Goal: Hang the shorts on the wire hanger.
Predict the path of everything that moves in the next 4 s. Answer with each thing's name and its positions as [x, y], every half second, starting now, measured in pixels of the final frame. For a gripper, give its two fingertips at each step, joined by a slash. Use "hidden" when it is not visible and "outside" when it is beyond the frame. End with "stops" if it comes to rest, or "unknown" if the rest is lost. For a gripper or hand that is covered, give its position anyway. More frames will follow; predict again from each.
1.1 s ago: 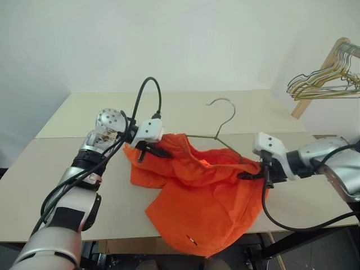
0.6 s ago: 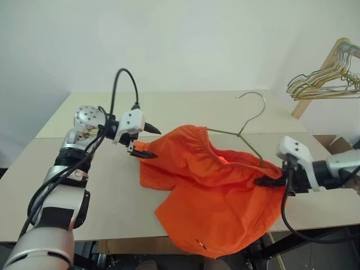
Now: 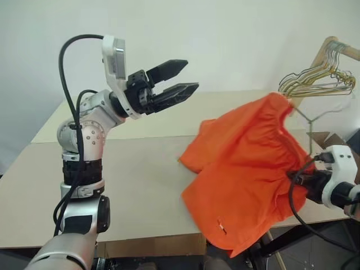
orange shorts: [247, 172] [313, 152] [321, 161] [327, 168] [330, 170] [324, 168] [331, 181] [344, 199] [349, 206]
left gripper: [188, 62]/[199, 84] [195, 69]/[205, 92] [195, 73]/[204, 98] [196, 75]/[204, 101] [196, 76]/[204, 102] [192, 83]/[201, 108] [170, 111]/[181, 135] [148, 135]/[161, 158] [141, 144]/[155, 167]
right gripper: [287, 171]/[286, 174] [338, 144]/[336, 147] outside outside outside outside outside [233, 132]/[218, 152] [235, 132]/[219, 152]

